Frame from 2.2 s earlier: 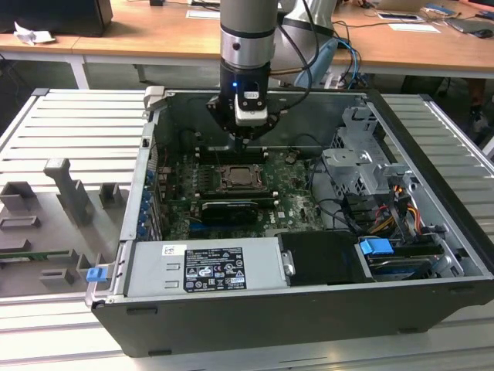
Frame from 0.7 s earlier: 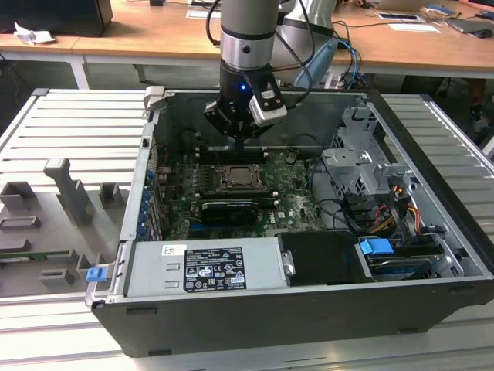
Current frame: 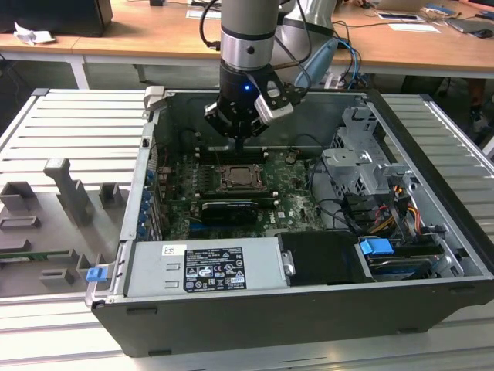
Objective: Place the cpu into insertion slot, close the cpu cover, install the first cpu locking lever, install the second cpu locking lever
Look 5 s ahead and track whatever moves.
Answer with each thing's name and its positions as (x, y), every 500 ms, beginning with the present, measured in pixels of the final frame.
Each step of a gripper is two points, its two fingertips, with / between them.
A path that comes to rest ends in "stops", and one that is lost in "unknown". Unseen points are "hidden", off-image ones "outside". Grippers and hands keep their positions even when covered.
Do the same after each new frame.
black robot gripper: (242, 152)/(237, 152) (237, 153)/(233, 153) (232, 153)/(227, 153) (226, 153)/(221, 153) (220, 153)/(216, 153) (212, 153)/(207, 153) (208, 153)/(203, 153) (208, 151)/(203, 151) (208, 150)/(203, 150) (210, 149)/(205, 149) (216, 149)/(212, 149)

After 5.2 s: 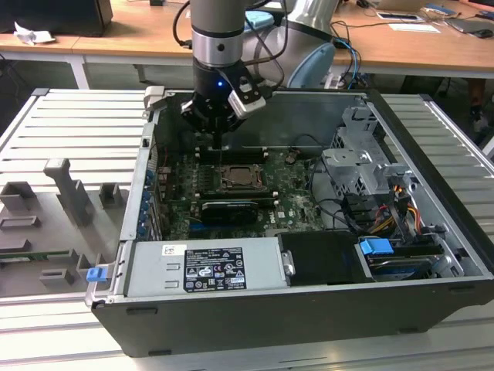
metal cpu locking lever: (221, 155) (230, 157) (237, 158) stops
black robot gripper: (219, 149)/(215, 149) (224, 149)/(220, 149) (228, 149)/(224, 149) (230, 149)/(226, 149) (233, 150)/(228, 150) (235, 151)/(231, 151) (238, 152)/(233, 152) (240, 153)/(235, 153) (241, 155)/(237, 155) (243, 157)/(239, 157) (246, 159)/(242, 159)

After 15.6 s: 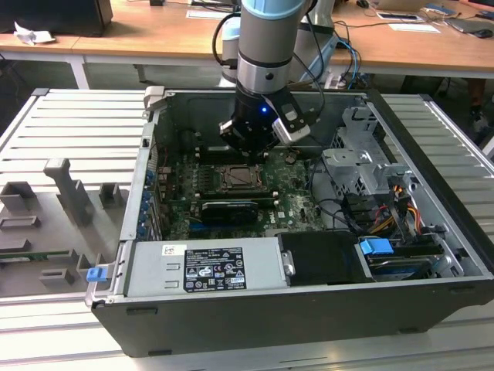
metal cpu locking lever: (242, 180) (242, 180) (242, 180) (242, 180) (241, 181) (241, 183) (240, 185) (240, 186) stops
black robot gripper: (253, 165)/(249, 165) (254, 170)/(249, 170) (255, 175)/(250, 175) (254, 178)/(250, 178) (253, 180)/(248, 180) (247, 182)/(242, 182) (241, 184)/(237, 184) (239, 185)/(235, 185) (238, 187)/(233, 187) (236, 188)/(231, 188) (234, 189)/(229, 189)

